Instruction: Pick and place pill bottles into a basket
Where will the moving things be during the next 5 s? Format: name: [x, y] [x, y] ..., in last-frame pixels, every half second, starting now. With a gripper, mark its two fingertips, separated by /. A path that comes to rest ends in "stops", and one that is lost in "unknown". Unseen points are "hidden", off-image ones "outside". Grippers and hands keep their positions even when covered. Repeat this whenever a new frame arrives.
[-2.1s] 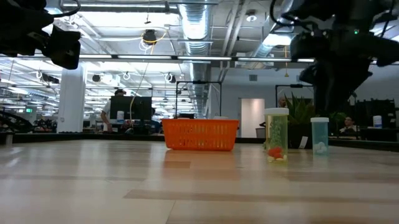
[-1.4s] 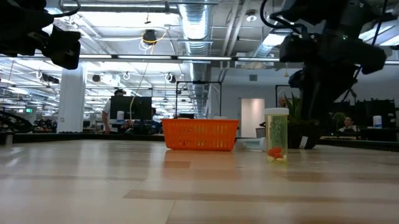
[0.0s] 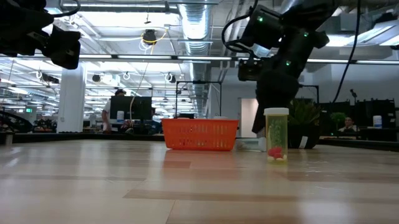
blue pill bottle with white cap: [251, 144] [251, 144] [252, 144] [269, 132] [289, 104] [274, 79] [233, 50] [220, 44] [206, 38] [204, 39] [173, 14]
robot's left gripper: [77, 36]/[53, 21] [77, 36]/[53, 21] [77, 36]/[53, 21] [77, 36]/[53, 21] [77, 36]/[53, 21] [77, 36]/[53, 21] [78, 34]/[54, 19] [77, 37]/[55, 17] [76, 38]/[53, 18] [95, 48]/[85, 29] [100, 41]/[92, 19]
robot's right gripper: [253, 132]/[253, 132] [251, 141]/[252, 141] [255, 146]/[256, 145] [271, 143]/[270, 142] [307, 104]/[302, 104] [280, 76]/[274, 74] [234, 51]/[229, 47] [215, 43]/[210, 37] [213, 41]/[208, 36] [211, 43]/[206, 37] [180, 21]/[175, 13]

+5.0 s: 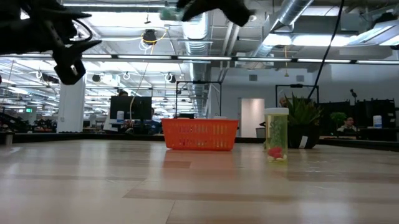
blue pill bottle with white cap: [173, 14] [152, 12] [152, 12] [152, 11] [152, 11] [152, 11] [154, 18] [156, 25] [158, 31] [160, 29] [161, 27]
robot's left gripper: [100, 41]/[92, 19] [117, 30]/[109, 5] [149, 10]/outside [155, 24]/outside [153, 19]/outside [153, 16]/[150, 2] [154, 20]/[151, 7] [155, 24]/[152, 11] [157, 43]/[156, 32] [159, 54]/[158, 46] [162, 48]/[162, 43]
robot's right gripper: [180, 21]/[175, 13] [161, 20]/[157, 12] [162, 15]/[158, 6] [163, 14]/[158, 5] [162, 19]/[158, 11] [162, 19]/[157, 11] [162, 19]/[158, 11] [164, 22]/[156, 6] [165, 25]/[157, 5] [177, 11]/[178, 6] [167, 6]/[171, 14]

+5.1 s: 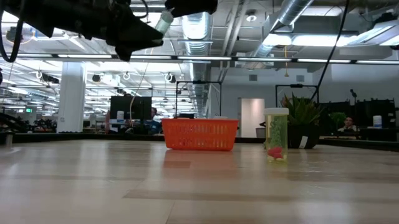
blue pill bottle with white cap: [161, 27] [160, 24] [160, 22] [160, 21] [160, 23] [167, 33] [179, 63] [188, 91] [197, 104] [199, 113] [200, 122]
robot's left gripper: [163, 43]/[163, 38] [162, 34]/[162, 29] [162, 36]/[162, 32] [162, 34]/[162, 30] [162, 34]/[162, 30] [156, 58]/[157, 53] [133, 69]/[136, 65] [117, 82]/[121, 77] stops
robot's right gripper: [166, 7]/[170, 15] [163, 8]/[168, 15] [161, 6]/[165, 12] [161, 7]/[164, 14] [162, 8]/[164, 13] [166, 17]/[169, 22] [183, 49]/[185, 52] [189, 83]/[190, 85] [196, 95]/[198, 95] [197, 110]/[198, 109] [197, 110]/[198, 109]

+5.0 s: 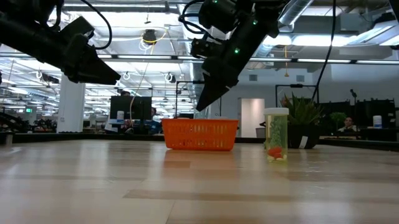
blue pill bottle with white cap: [200, 122] [200, 125] [199, 129] [199, 131] stops
robot's right gripper: [197, 110]/[198, 109] [197, 109]/[198, 108] [196, 119]/[197, 117] [196, 119]/[198, 117] [184, 88]/[187, 88] [264, 64]/[257, 71] [278, 108]/[268, 109] [283, 105]/[272, 107] [281, 104]/[270, 106] [287, 102]/[273, 106] [279, 104]/[268, 106]

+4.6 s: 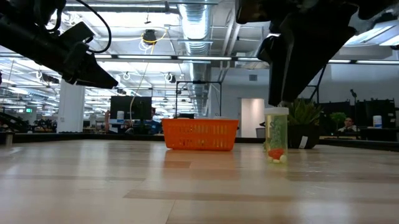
yellow pill bottle with white cap: [277, 136] [277, 136] [277, 136] [246, 114] [216, 92] [193, 80] [190, 103] [187, 117] stops
robot's right gripper: [286, 102]/[273, 106] [280, 104]/[268, 107] [286, 124]/[272, 124] [279, 123]/[272, 123] [218, 71]/[216, 73] [191, 74]/[191, 75] [189, 107]/[188, 106] [183, 110]/[182, 109] [181, 109]/[181, 109] [182, 112]/[182, 111] [183, 112]/[183, 112]

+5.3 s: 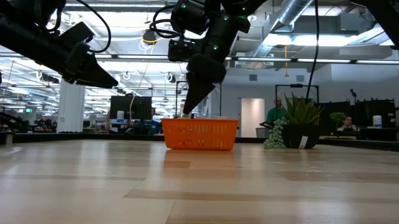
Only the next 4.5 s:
yellow pill bottle with white cap: [186, 120] [188, 130] [186, 131] [186, 134] stops
robot's left gripper: [113, 86]/[118, 84] [113, 86]/[118, 84] [113, 86]/[118, 84] [113, 86]/[118, 84] [113, 86]/[118, 84] [110, 80]/[108, 70] [91, 79]/[81, 64] [91, 75]/[78, 57] [97, 59]/[89, 41] [99, 52]/[89, 32]
robot's right gripper: [184, 113]/[184, 112] [184, 126]/[183, 125] [183, 123]/[182, 122] [182, 123]/[181, 121] [185, 43]/[182, 53] outside/[266, 1] outside/[313, 4] [373, 1]/[339, 28] outside/[376, 33] outside/[376, 37]

